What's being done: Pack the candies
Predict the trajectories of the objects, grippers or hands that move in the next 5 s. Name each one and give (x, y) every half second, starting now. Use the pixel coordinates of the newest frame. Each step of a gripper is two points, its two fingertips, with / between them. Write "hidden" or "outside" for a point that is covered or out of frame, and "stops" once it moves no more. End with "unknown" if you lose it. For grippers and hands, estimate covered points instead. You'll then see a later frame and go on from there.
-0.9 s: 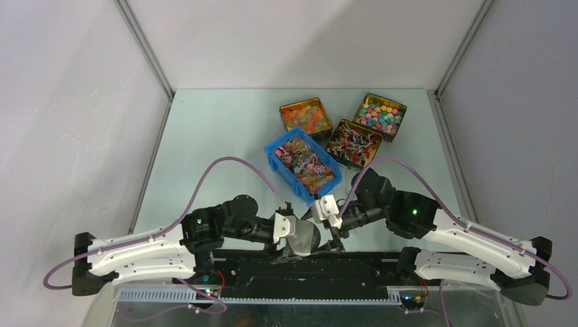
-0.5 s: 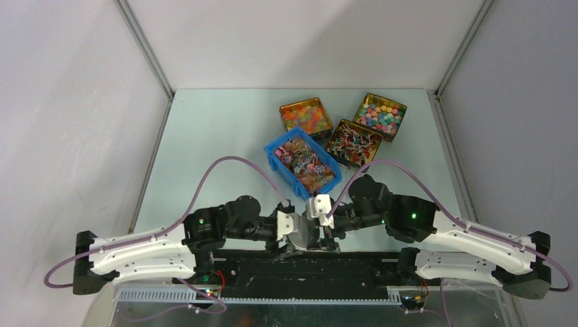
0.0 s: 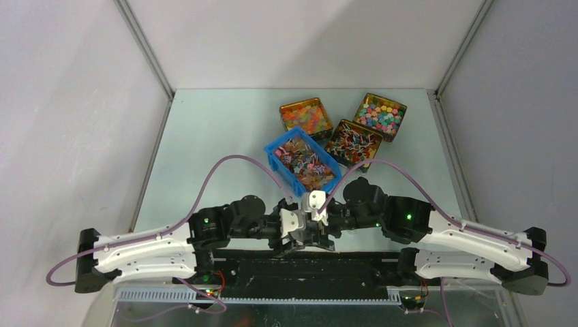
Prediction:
clear jar with silver lid: (303, 229) (304, 225) (304, 223) (302, 220) (301, 217) (296, 213) (280, 208) (269, 205) (269, 206) (273, 205) (282, 201)
robot's left gripper: (302, 217)/(305, 244) (303, 211)/(309, 237) (304, 210)/(309, 236) (300, 204)/(308, 230) (300, 204)/(309, 229) (294, 209)/(305, 230) (278, 205)/(292, 221) (263, 200)/(280, 213) (262, 204)/(279, 216) (264, 205)/(280, 216) (276, 200)/(291, 211)
robot's right gripper: (302, 241)/(302, 212) (300, 235)/(303, 206) (300, 233)/(304, 204) (299, 230)/(304, 196) (302, 231)/(307, 198) (308, 236)/(313, 203) (319, 234)/(326, 204) (324, 228)/(334, 201) (325, 227)/(335, 201) (326, 226)/(337, 201) (328, 223)/(340, 200)

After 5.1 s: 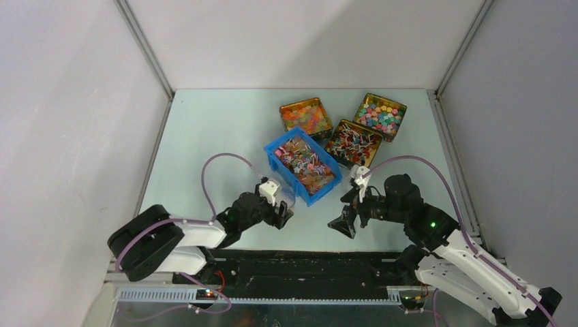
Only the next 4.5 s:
robot's left gripper: (277, 200)/(292, 211) (275, 198)/(293, 211) (269, 197)/(288, 210) (259, 196)/(278, 203) (265, 187)/(284, 191) (236, 169)/(254, 168) (200, 167)/(225, 165) (198, 176)/(223, 175) (188, 164)/(213, 160) (184, 161)/(209, 156)
robot's right gripper: (328, 223)/(340, 200) (328, 222)/(339, 200) (327, 222)/(338, 200) (326, 222)/(338, 200) (330, 213)/(344, 194) (357, 181)/(378, 175) (371, 176)/(395, 173) (378, 170)/(402, 168) (375, 164)/(399, 162) (377, 162)/(401, 160)

